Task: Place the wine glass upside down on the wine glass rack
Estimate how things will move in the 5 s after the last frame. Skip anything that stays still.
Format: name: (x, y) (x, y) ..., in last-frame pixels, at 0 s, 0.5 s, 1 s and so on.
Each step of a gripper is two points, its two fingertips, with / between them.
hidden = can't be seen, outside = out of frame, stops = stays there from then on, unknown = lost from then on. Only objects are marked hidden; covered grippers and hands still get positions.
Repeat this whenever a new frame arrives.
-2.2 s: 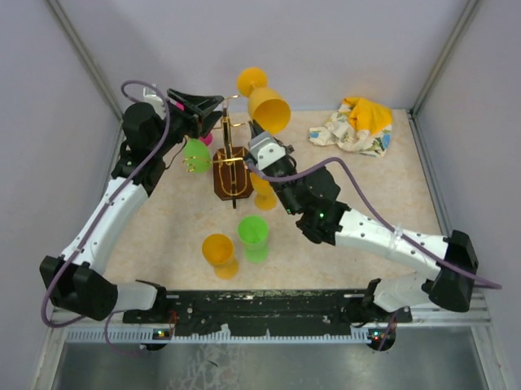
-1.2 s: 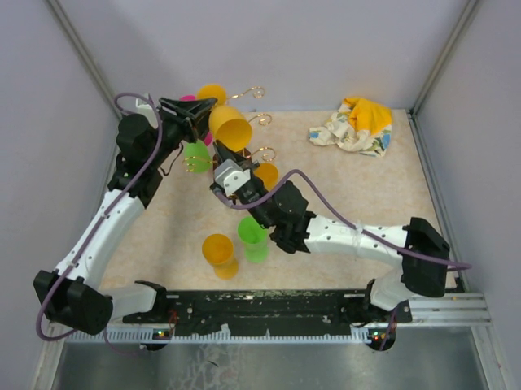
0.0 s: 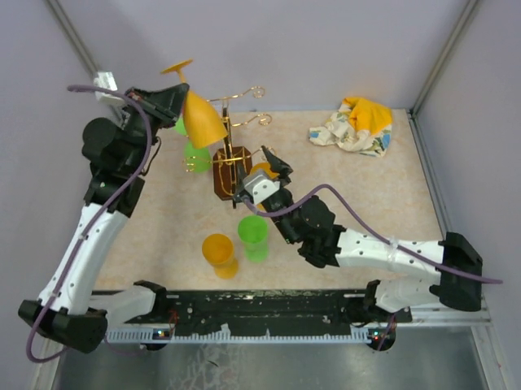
orange plastic wine glass: (199, 112) (174, 148) (174, 180) (187, 195) (194, 199) (198, 195) (201, 192) (202, 189) (195, 184) (185, 190) (186, 187)
robot's left gripper: (185, 85)/(185, 85) (166, 122)/(166, 122) (173, 155)/(174, 155) (190, 181)/(191, 181) (193, 184)/(193, 184) (198, 183)/(198, 183) (197, 178)/(197, 178) (199, 174)/(199, 174) (189, 169)/(189, 169) (176, 172)/(177, 172) (181, 174)/(197, 178)
robot's right gripper: (239, 163)/(261, 146) (278, 166)/(315, 151) (299, 172)/(337, 161) (304, 173)/(342, 164) (305, 172)/(344, 163) (306, 172)/(345, 163) (307, 172)/(345, 163) (304, 172)/(342, 162) (304, 172)/(342, 162) (300, 173)/(337, 163) (299, 175)/(335, 163)

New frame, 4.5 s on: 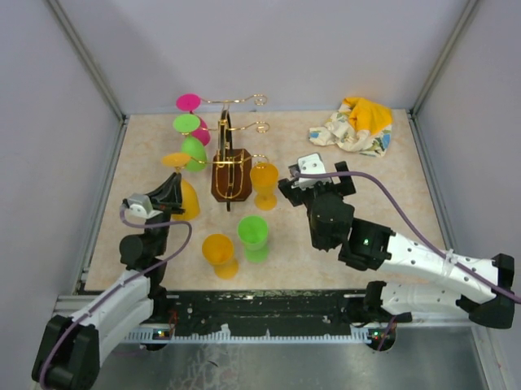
orange plastic wine glass: (184, 191) (187, 187) (187, 184) stops
robot's left gripper: (177, 173)/(177, 173) (180, 174)/(197, 178) (170, 178)/(190, 183) (158, 176)/(175, 173) (171, 176)/(188, 174) (187, 173)/(202, 175) (212, 169)/(225, 176) (249, 192)/(260, 205) (241, 206)/(254, 218) (242, 212)/(252, 222) (248, 219)/(248, 219)
robot's right gripper: (300, 174)/(337, 163) (299, 174)/(336, 163) (297, 175)/(333, 163) (299, 175)/(333, 165) (295, 184)/(328, 175) (297, 187)/(330, 178) (300, 189)/(333, 179) (306, 187)/(339, 178) (311, 186)/(345, 179) stops

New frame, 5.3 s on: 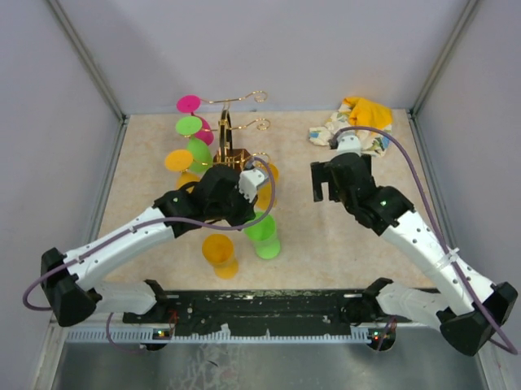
green plastic wine glass: (262, 234) (286, 195) (293, 140) (278, 126) (290, 137) (299, 145) (301, 149) (303, 149) (304, 150) (306, 153) (306, 145)
robot's left gripper: (255, 217)/(255, 217) (276, 188)/(276, 188) (272, 134)/(272, 134) (249, 127)/(249, 127) (254, 138)/(254, 138) (274, 151)/(274, 151) (276, 153)/(276, 153) (278, 156)/(278, 156) (283, 159)/(283, 159) (286, 162)/(286, 162) (286, 163)/(287, 163)
robot's right gripper: (319, 185)/(352, 179) (348, 181)/(380, 185) (342, 180)/(372, 181) (324, 162)/(340, 154) (328, 151)/(327, 142) (322, 148)/(320, 139) (319, 143)/(320, 139) (315, 137)/(317, 137) (313, 133)/(315, 134) (311, 130)/(314, 133) (316, 124)/(316, 125)

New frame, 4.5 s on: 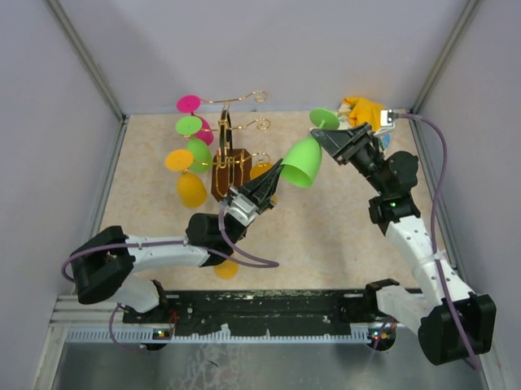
green plastic wine glass: (306, 154) (306, 144) (310, 132) (326, 124) (310, 124) (283, 122) (270, 117) (264, 120) (265, 120) stops
robot's left gripper: (286, 162)/(286, 162) (285, 163)/(288, 165) (260, 153)/(284, 173) (261, 100)/(287, 119) (217, 86)/(240, 96) (199, 91)/(220, 98) (197, 89)/(218, 95) (194, 91)/(215, 97) stops
robot's right gripper: (312, 130)/(314, 133) (316, 124)/(316, 124) (319, 103)/(321, 103) (334, 101)/(336, 101) (311, 107)/(312, 107) (279, 106)/(280, 105) (262, 107)/(263, 106) (256, 109)/(257, 107) (251, 106)/(252, 104) (257, 101)/(258, 100) (264, 110)/(265, 109)

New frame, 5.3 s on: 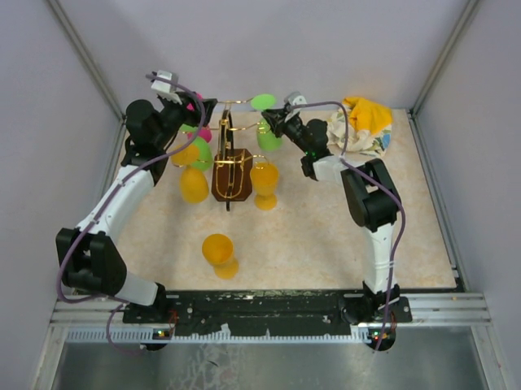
orange plastic wine glass: (264, 184) (264, 184) (264, 184) (264, 184) (264, 184) (264, 184) (264, 184) (264, 184) (261, 180) (283, 152) (271, 138)
robot's left gripper: (195, 93)/(214, 99) (197, 94)/(216, 101) (228, 84)/(248, 97) (281, 97)/(297, 114) (299, 147)/(314, 165) (290, 158)/(306, 173) (284, 164)/(298, 177) (272, 174)/(285, 184) (274, 183)/(274, 183) (299, 161)/(299, 161) (277, 124)/(277, 124)
robot's right gripper: (261, 113)/(263, 111) (263, 122)/(271, 115) (289, 126)/(304, 120) (319, 154)/(336, 152) (334, 176)/(352, 174) (354, 186)/(385, 188) (358, 188)/(392, 191) (359, 189)/(392, 192) (359, 189)/(393, 192) (354, 188)/(387, 190) (330, 178)/(358, 175)

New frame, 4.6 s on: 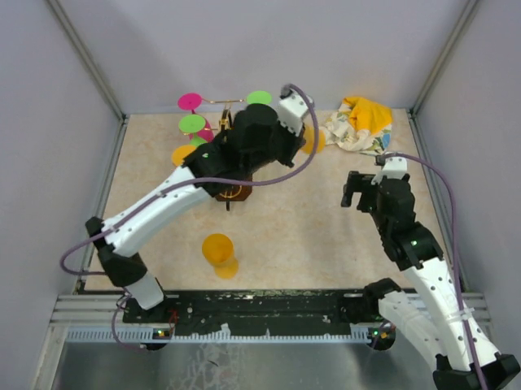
orange plastic wine glass: (291, 141) (264, 137) (236, 132) (241, 139) (248, 145) (250, 147) (251, 146) (255, 146) (262, 146) (275, 150) (288, 153)
robot's left gripper: (304, 141)/(304, 141) (263, 141)/(263, 141) (228, 158)/(228, 158) (226, 168)/(226, 168) (236, 172)/(236, 172) (241, 173)/(241, 173) (243, 173)/(243, 173) (250, 176)/(250, 176) (240, 173)/(246, 193) (255, 151)/(270, 165) (247, 103)/(268, 111)
robot's right gripper: (346, 186)/(379, 187) (320, 174)/(344, 167) (301, 164)/(306, 147) (289, 156)/(287, 135) (276, 146)/(276, 124) (270, 138)/(271, 119) (268, 131)/(269, 122) (271, 123)/(271, 120) (278, 120)/(279, 117) (300, 102)/(303, 100) (305, 133)/(307, 131)

